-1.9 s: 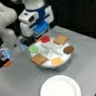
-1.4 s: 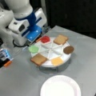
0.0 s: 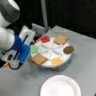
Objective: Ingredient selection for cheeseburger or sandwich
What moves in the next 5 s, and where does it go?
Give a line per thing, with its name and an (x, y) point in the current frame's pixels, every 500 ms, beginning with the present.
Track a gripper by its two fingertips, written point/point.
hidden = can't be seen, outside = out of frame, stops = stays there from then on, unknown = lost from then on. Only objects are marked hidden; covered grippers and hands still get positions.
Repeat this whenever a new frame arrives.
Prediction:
bread slice: (39, 59) (39, 59) (39, 59) (39, 59) (39, 59) (39, 59) (39, 59) (39, 59) (39, 58) (36, 57) (36, 57)
gripper: (27, 57)/(33, 45) (30, 64)/(36, 52) (31, 67)/(36, 55) (34, 67)/(37, 55) (33, 68)/(37, 56) (36, 66)/(39, 54) (36, 66)/(39, 54) (38, 62)/(40, 56) (40, 60)/(40, 58) (36, 59)/(37, 57) (34, 57)/(34, 56)

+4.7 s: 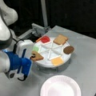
bread slice: (35, 56) (37, 58) (47, 64) (53, 74) (59, 85) (63, 90) (63, 91) (64, 92) (64, 94) stops
gripper: (34, 58)/(35, 56) (37, 59)/(37, 58) (46, 65)/(47, 63) (57, 79)/(58, 77) (63, 89)/(63, 87) (63, 89)/(64, 87) (64, 90)/(65, 88) (64, 90)/(65, 88) (65, 93)/(66, 92) (65, 94)/(66, 92) (65, 94)/(65, 92)

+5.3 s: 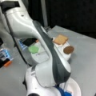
gripper: (65, 94)/(65, 92) outside/(66, 89) outside/(65, 86) outside/(64, 86) outside/(71, 83) (61, 94)/(70, 80) (55, 92)/(65, 77) (53, 72)/(66, 60) (51, 57)/(63, 48) (48, 50)/(58, 42) (49, 49)/(57, 42)

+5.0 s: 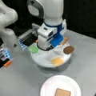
gripper: (49, 49)/(57, 42) (49, 51)/(57, 44) (49, 51)/(56, 44) (48, 51)/(56, 45) (48, 52)/(56, 45) (48, 52)/(56, 46) (48, 53)/(56, 46) (48, 53)/(56, 46) (46, 52)/(53, 46) (45, 52)/(52, 46) (45, 53)/(53, 47)

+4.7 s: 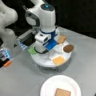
green lettuce slice: (33, 51) (33, 51) (34, 50) (33, 51) (33, 53) (35, 56) (38, 59) (42, 61) (43, 62) stops
red tomato slice: hidden hidden hidden hidden (41, 41) (38, 44) (36, 47) (34, 50) (34, 51) stops
bread slice: (59, 39) (59, 39) (60, 39) (59, 39) (57, 38) (53, 38) (49, 39) (46, 39) (44, 39) stops
brown burger patty: (69, 49) (69, 49) (69, 49) (69, 48) (68, 46) (66, 44) (63, 42) (60, 40) (58, 39) stops
yellow cheese slice: (59, 61) (59, 61) (59, 61) (59, 60) (62, 59) (65, 56) (66, 53) (68, 50) (68, 49) stops
gripper: (45, 53)/(53, 46) (45, 53)/(53, 47) (47, 53)/(54, 47) (48, 53)/(54, 46) (49, 54)/(52, 46) (51, 54)/(50, 47) (55, 55)/(49, 48) (55, 55)/(49, 48) (54, 53)/(49, 46) (53, 50)/(50, 43) (50, 49)/(52, 42)

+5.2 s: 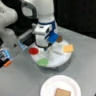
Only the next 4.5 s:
gripper: (47, 50)/(52, 43) (38, 57)/(48, 50) (30, 68)/(40, 58) (33, 67)/(41, 56) (34, 69)/(41, 57) (37, 70)/(43, 58) (38, 71)/(44, 59) (38, 70)/(44, 58) (39, 69)/(44, 58) (39, 69)/(44, 57)

